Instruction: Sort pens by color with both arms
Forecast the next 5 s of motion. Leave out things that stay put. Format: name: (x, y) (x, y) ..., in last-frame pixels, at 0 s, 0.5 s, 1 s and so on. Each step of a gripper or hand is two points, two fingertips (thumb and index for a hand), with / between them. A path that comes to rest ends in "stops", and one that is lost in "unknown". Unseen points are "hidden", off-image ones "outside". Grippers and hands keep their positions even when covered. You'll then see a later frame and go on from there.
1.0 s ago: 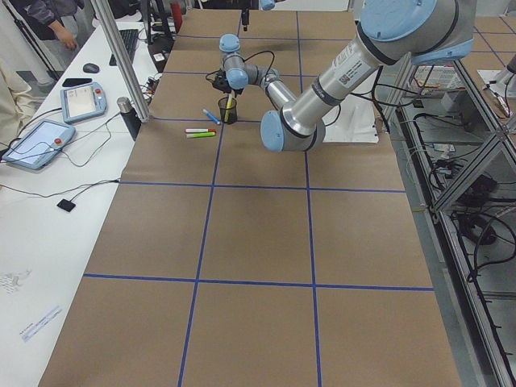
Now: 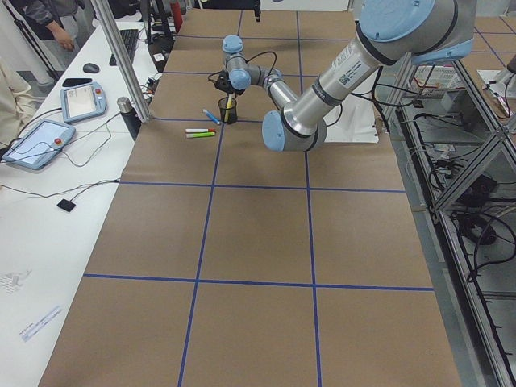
yellow highlighter pen: (228, 108) (228, 108) (227, 102) (226, 95) (219, 93) (208, 95) (197, 97) (190, 104) (189, 117) (192, 134) (193, 144)
robot's left gripper: (236, 98)/(228, 95) (234, 98)/(229, 95) (232, 96)/(229, 95) (230, 86)/(228, 85) (234, 72)/(231, 70) (229, 64)/(226, 62) (213, 84)/(211, 82) (204, 101)/(204, 99) (201, 121)/(201, 118) (204, 138)/(204, 135) (205, 139)/(205, 131)

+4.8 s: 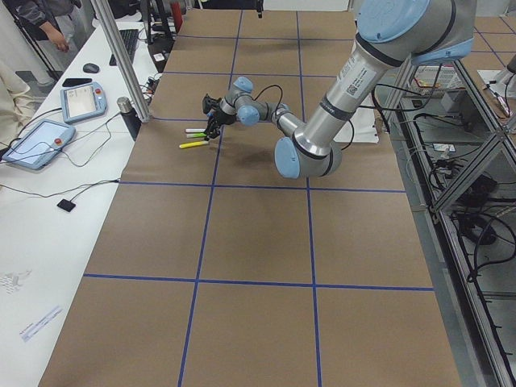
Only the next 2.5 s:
person's hand: (65, 42)/(67, 50) (65, 42)/(67, 50) (70, 40)/(72, 48) (78, 36)/(80, 44) (101, 34)/(105, 41) (127, 34)/(133, 40)
robot's left gripper: (205, 139)/(205, 136) (204, 133)/(205, 120) (194, 130)/(197, 117) (164, 147)/(173, 132) (139, 182)/(153, 163) (134, 240)/(151, 215)

